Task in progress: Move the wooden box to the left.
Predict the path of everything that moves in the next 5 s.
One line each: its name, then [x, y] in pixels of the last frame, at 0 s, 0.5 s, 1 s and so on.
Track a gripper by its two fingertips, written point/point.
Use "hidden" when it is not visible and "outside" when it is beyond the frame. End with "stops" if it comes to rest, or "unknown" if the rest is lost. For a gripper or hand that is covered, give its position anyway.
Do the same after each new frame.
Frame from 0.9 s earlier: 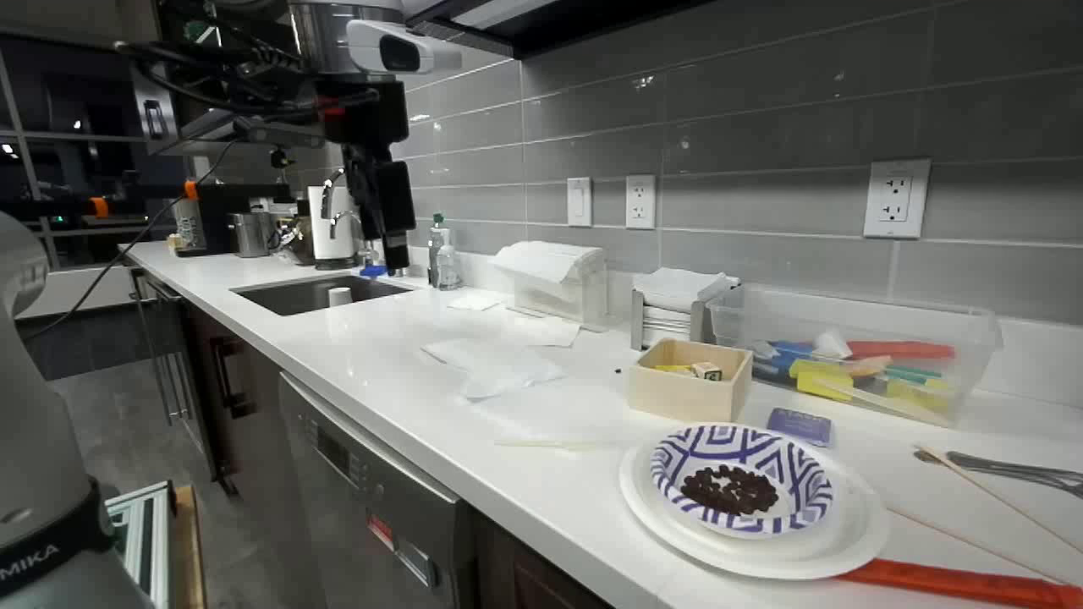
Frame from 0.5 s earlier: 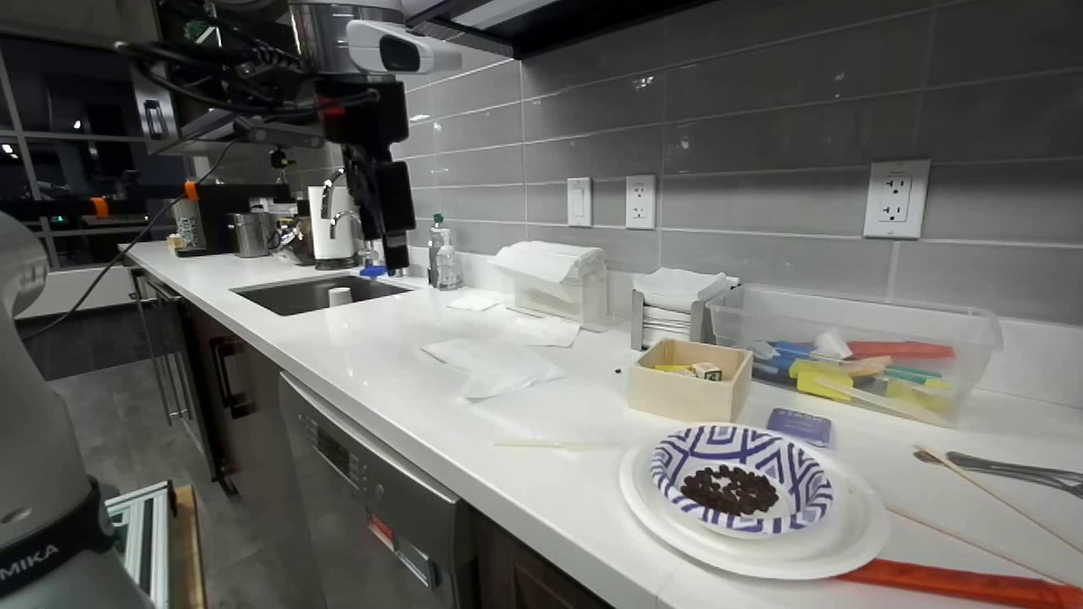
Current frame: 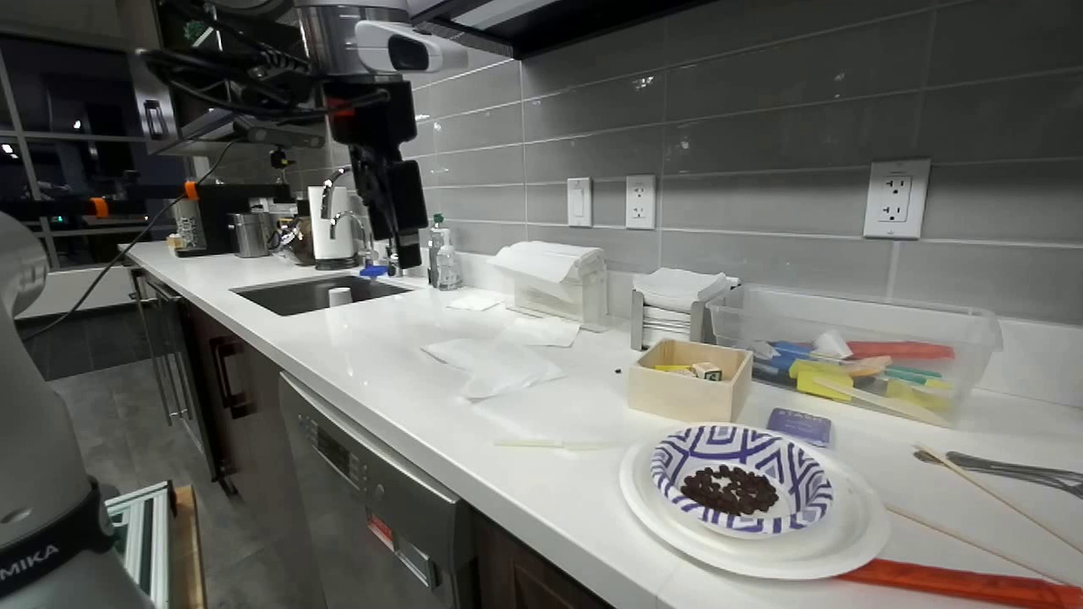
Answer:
wooden box: [690, 381] [690, 381] [690, 381] [690, 381] [690, 381] [682, 381] [630, 349] [572, 317] [491, 310] [481, 310] [472, 307]
gripper: [411, 267]/[385, 243] [492, 282]/[445, 265] [590, 295]/[534, 286] [648, 324]/[592, 317] [655, 357]/[615, 349] [644, 367]/[636, 365] [620, 346]/[617, 346] [539, 312]/[536, 312] [461, 307]/[458, 308] [451, 307]/[447, 308] [445, 308]/[441, 308]

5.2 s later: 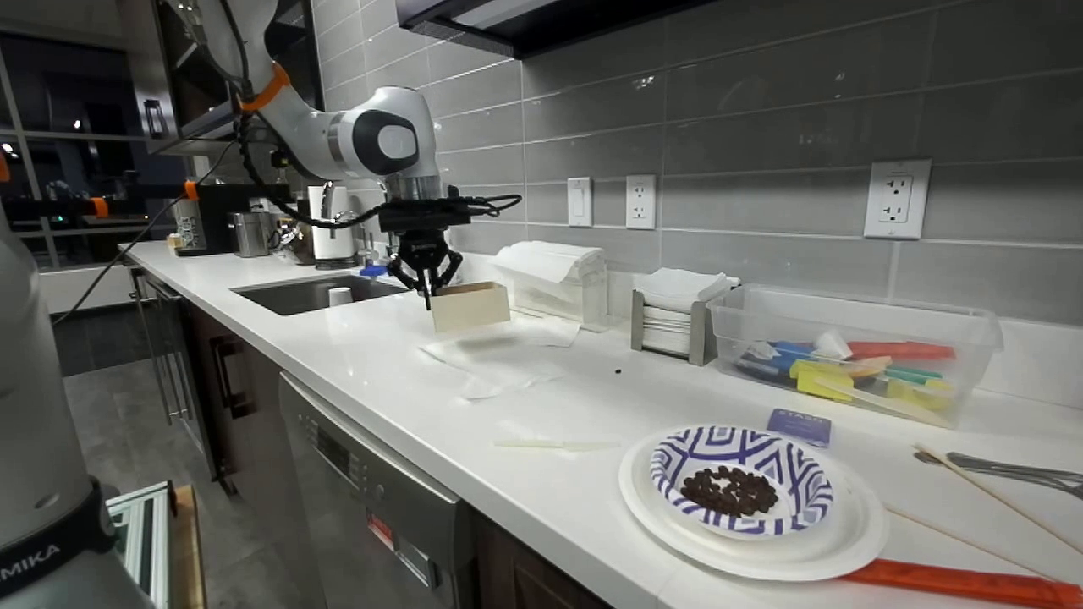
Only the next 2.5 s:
gripper: [436, 307]/[432, 307] [439, 297]/[436, 298] [439, 303]/[437, 304] [447, 313]/[445, 314] [449, 308]/[437, 312] [444, 266]/[408, 270]

